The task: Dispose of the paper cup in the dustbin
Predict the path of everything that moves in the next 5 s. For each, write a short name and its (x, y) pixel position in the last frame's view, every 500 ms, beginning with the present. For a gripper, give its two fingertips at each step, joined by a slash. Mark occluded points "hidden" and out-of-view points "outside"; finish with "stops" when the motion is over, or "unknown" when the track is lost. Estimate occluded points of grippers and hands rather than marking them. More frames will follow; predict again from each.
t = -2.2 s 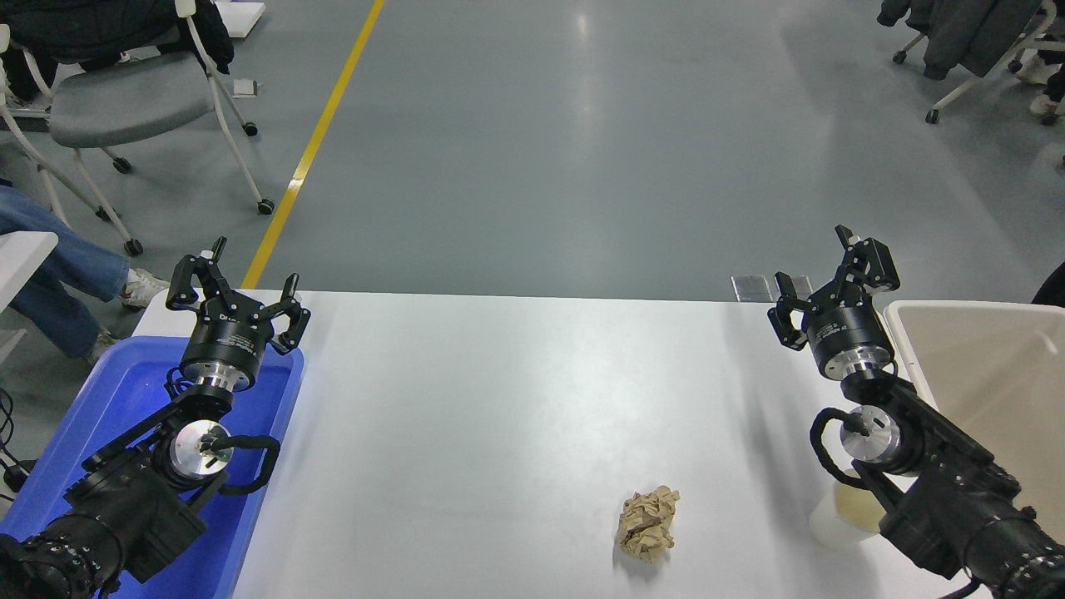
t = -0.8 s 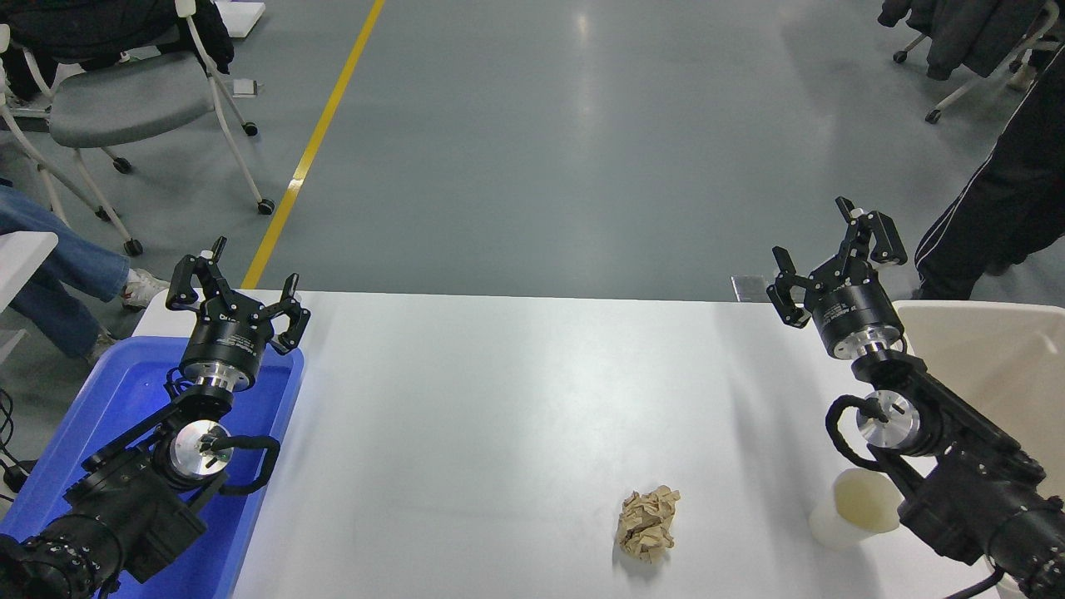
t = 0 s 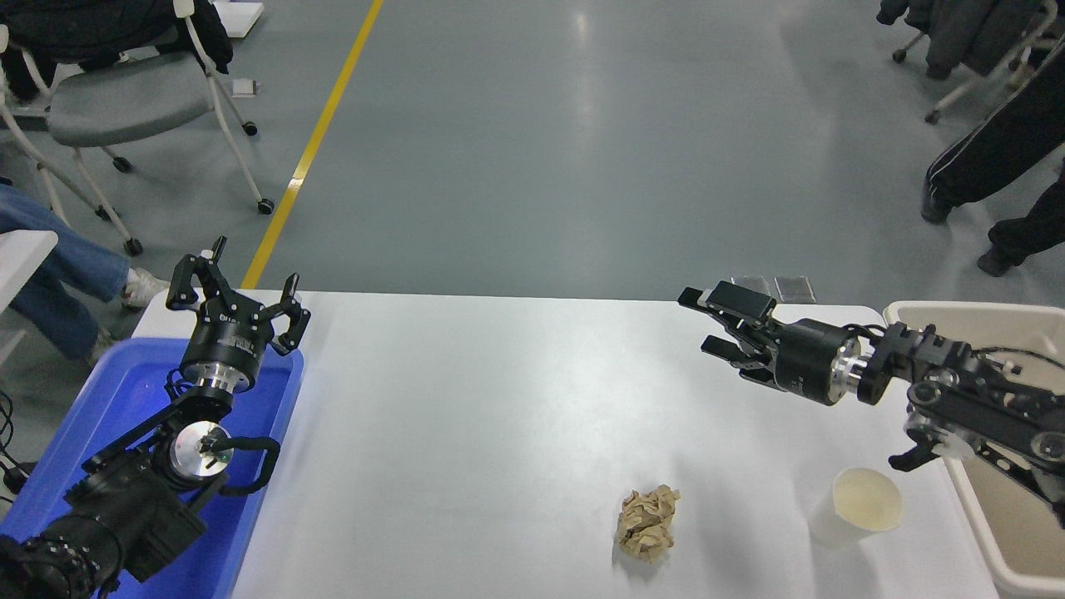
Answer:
white paper cup: (855, 509) (855, 509) (855, 509) (855, 509) (855, 509) (855, 509) (850, 498) (837, 471) (865, 366) (895, 318) (939, 311)
robot's right gripper: (681, 289)/(699, 333) (659, 398)/(707, 394) (760, 469)/(806, 435) (828, 496)/(874, 456) (859, 504)/(908, 469) (855, 493)/(866, 487) (854, 480)/(854, 480) (847, 465)/(847, 465) (877, 355)/(877, 355) (908, 309)/(908, 309) (950, 306)/(950, 306)

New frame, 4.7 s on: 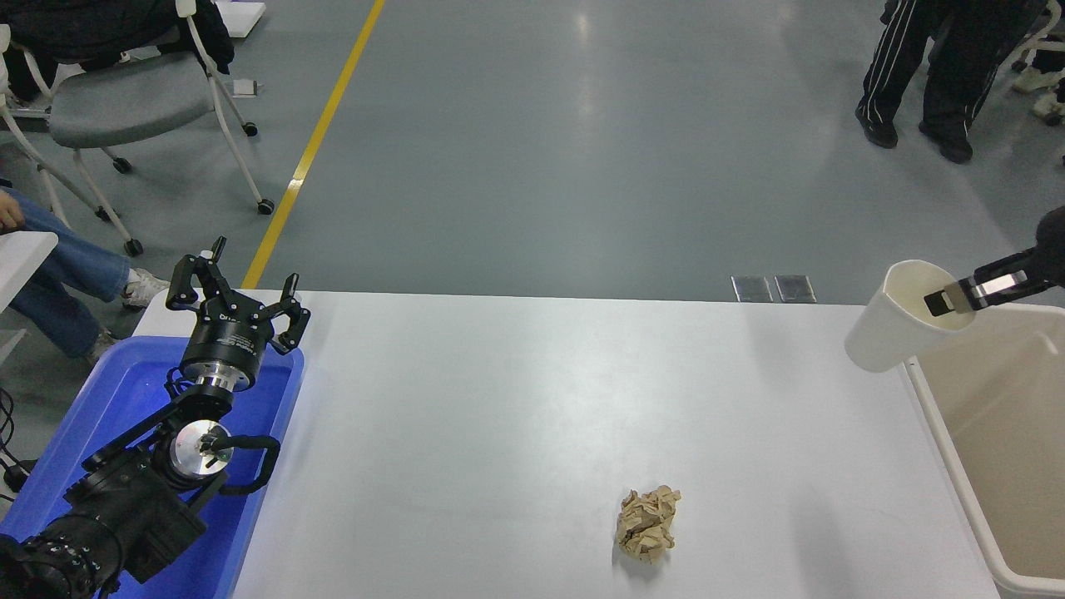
white paper cup: (905, 314) (963, 308) (1037, 311) (1058, 357) hidden hidden hidden hidden hidden hidden hidden
robot's right gripper: (920, 307)/(920, 307) (977, 307)/(977, 307) outside outside outside outside outside outside outside outside/(1042, 293) (940, 174)/(885, 230)

